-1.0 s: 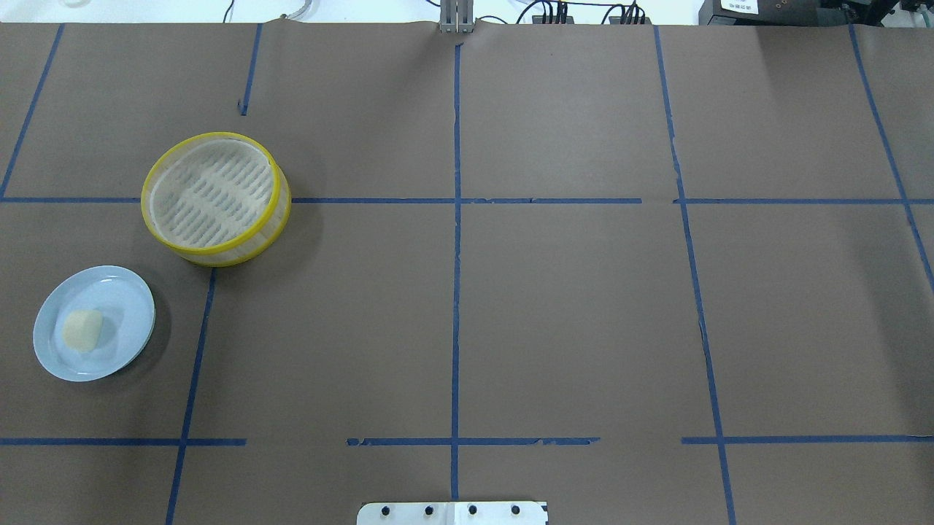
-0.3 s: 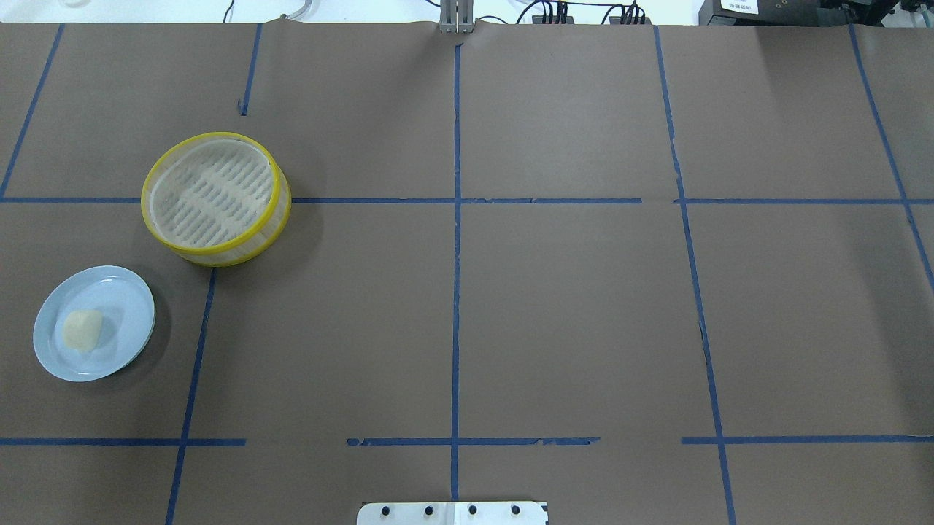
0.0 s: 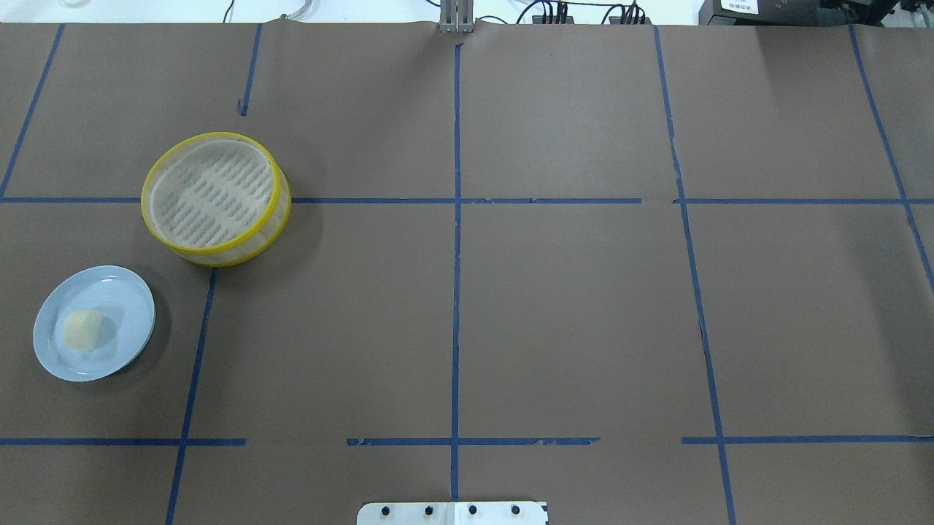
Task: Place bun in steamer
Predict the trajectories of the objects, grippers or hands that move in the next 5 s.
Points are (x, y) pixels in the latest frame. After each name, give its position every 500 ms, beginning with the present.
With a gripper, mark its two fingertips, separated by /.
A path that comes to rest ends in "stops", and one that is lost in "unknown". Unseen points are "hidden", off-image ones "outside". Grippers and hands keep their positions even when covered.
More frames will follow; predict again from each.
white bun: (82, 330) (82, 330) (82, 330) (82, 330) (82, 330) (82, 330) (87, 321) (96, 261) (151, 213) (193, 187) (202, 190)
robot's left gripper: outside outside (5, 284)/(59, 284) (48, 318)/(102, 316) (56, 328)/(105, 326) (75, 329)/(95, 328) (82, 323)/(98, 322) (89, 265)/(106, 264) (151, 208)/(167, 206) (189, 190)/(205, 188) (208, 200)/(225, 198)

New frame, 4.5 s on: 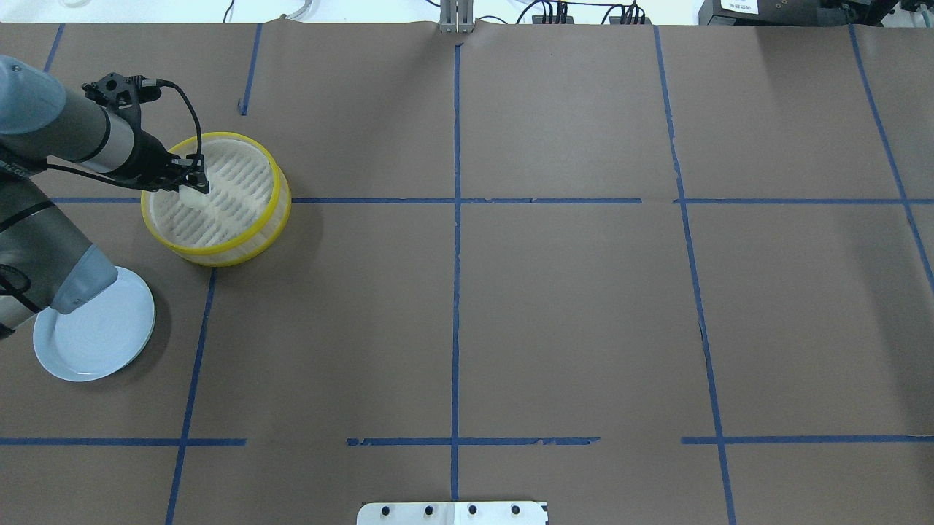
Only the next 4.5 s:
white bun: (193, 187) (202, 190) (211, 194) (219, 197) stops
robot's left gripper: (189, 190)/(205, 188) (208, 200)/(225, 198) (205, 203)/(231, 199) (176, 182)/(227, 175) (24, 154)/(83, 162) outside outside outside outside outside

